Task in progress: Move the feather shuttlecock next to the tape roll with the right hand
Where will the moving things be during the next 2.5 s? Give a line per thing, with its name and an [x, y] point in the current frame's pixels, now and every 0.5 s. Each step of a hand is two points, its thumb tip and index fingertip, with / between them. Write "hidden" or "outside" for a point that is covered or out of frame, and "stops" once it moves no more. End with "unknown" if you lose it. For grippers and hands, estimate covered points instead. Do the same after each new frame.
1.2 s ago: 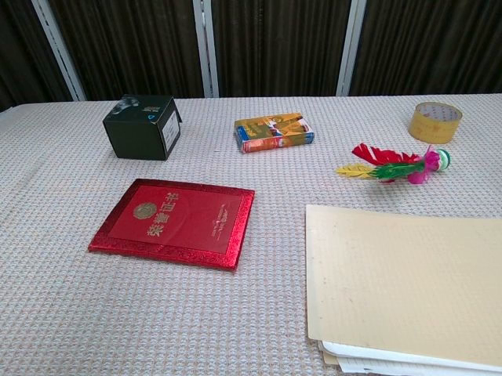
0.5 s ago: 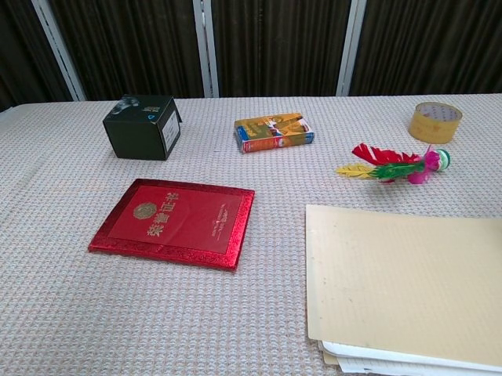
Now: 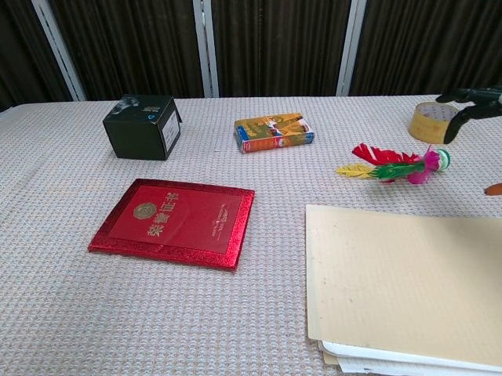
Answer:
colorful feather shuttlecock: [396, 164] [395, 163] [399, 158] [426, 128] [454, 110] [463, 109]
right robot hand: [486, 191]/[446, 142] [432, 192]/[400, 156] [399, 181]/[392, 159] [424, 141]/[430, 125] [466, 113]/[461, 90] outside

